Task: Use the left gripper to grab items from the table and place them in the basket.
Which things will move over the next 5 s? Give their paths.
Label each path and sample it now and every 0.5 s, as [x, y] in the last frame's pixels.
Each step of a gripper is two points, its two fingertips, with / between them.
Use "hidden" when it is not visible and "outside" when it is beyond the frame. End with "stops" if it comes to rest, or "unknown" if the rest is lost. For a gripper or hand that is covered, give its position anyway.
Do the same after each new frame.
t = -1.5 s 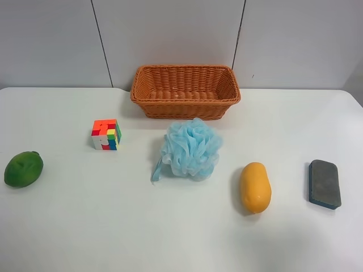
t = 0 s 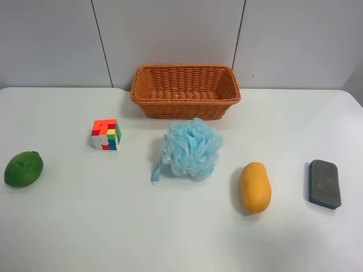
Rubik's cube: [106, 134] [106, 134] [106, 134] [106, 134] [106, 134] [106, 134] [106, 134] [106, 134] [106, 135] [98, 121] [114, 102]
left gripper: outside outside outside outside [46, 97]/[98, 98] [65, 113]/[112, 112] [83, 128]/[125, 126] [87, 137]/[127, 135] [92, 137]/[120, 137] [84, 121]/[111, 123] [100, 103]/[127, 104]

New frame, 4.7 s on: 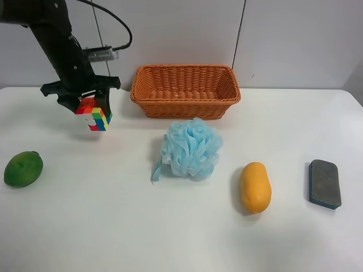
Rubik's cube: [94, 114] [125, 95] [157, 76] [171, 77] [190, 90] [206, 94] stops
left gripper: [80, 115]/[108, 117] [112, 96]/[138, 97] [144, 77]/[169, 77] [159, 77]/[183, 78] [159, 84]/[191, 85] [143, 73]/[180, 72] [92, 26]/[136, 31] outside outside outside outside

